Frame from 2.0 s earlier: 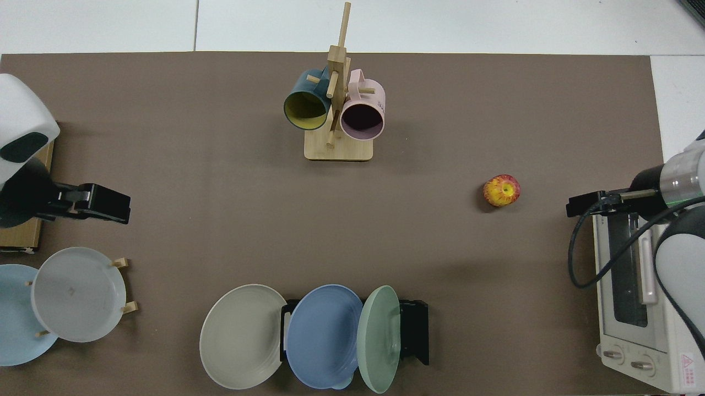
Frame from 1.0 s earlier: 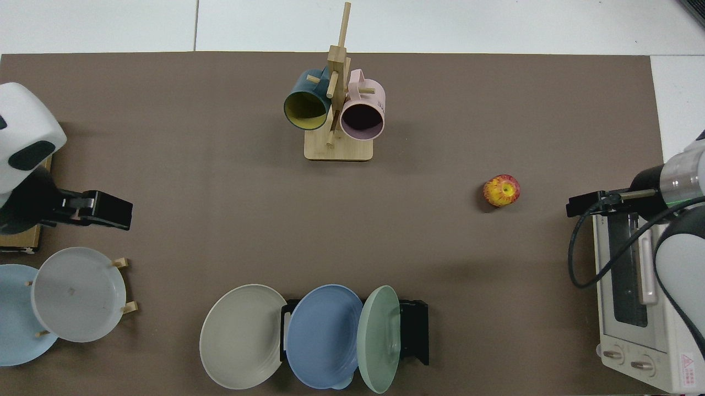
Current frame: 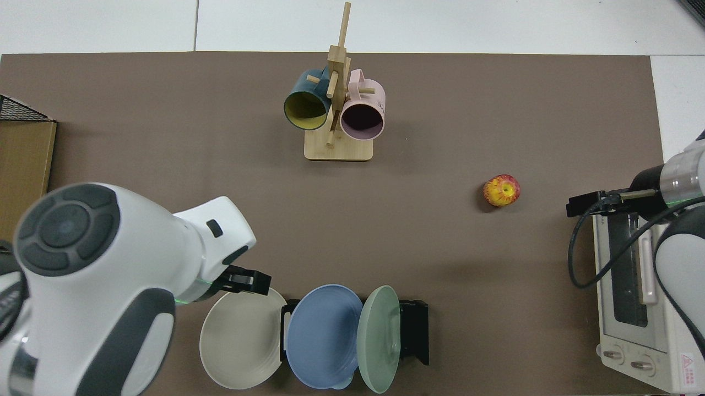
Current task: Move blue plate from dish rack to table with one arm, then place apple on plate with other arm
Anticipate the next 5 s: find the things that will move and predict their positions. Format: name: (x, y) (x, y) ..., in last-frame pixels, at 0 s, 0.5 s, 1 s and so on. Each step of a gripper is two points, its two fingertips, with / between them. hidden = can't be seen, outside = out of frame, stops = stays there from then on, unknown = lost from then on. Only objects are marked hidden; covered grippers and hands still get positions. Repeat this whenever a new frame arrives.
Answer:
blue plate: (326, 337) (326, 337) (326, 337) (323, 330) (300, 294) (277, 235) (298, 213) (320, 216) (331, 220) stops
left gripper: (270, 277)/(268, 294) (324, 320)/(322, 334) (332, 329)/(328, 341) (324, 320)/(321, 331) (286, 277)/(284, 291) (247, 213)/(247, 227) (269, 197)/(269, 207) (293, 199)/(293, 209) (306, 198)/(306, 209) (288, 184)/(285, 198) (250, 187)/(246, 204)
right gripper: (568, 200)/(568, 216) (568, 200)/(568, 216) (568, 200)/(568, 216) (570, 201)/(571, 217) (568, 206)/(569, 221) (558, 206)/(560, 219) (516, 190)/(519, 209) (499, 180)/(502, 205) stops

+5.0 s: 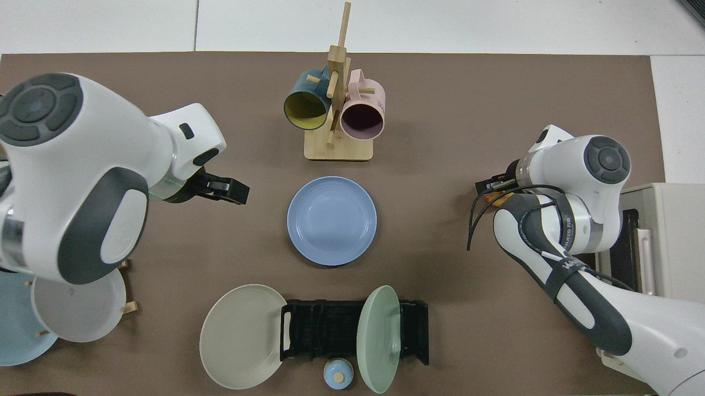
red-yellow apple: (501, 190) (501, 186) (460, 190) hidden hidden hidden (333, 231) stops
left gripper: (249, 187)/(245, 205) (191, 198)/(188, 218) (170, 198)/(166, 219) (165, 196)/(162, 216) stops
right gripper: (499, 178)/(501, 204) (498, 173)/(501, 199) (458, 177)/(461, 203) (339, 220)/(339, 246) (333, 218)/(333, 244) (333, 216)/(333, 246) (349, 202)/(349, 232) (417, 181)/(418, 203) (543, 185)/(546, 201) (591, 195)/(592, 212) (601, 189)/(601, 207)

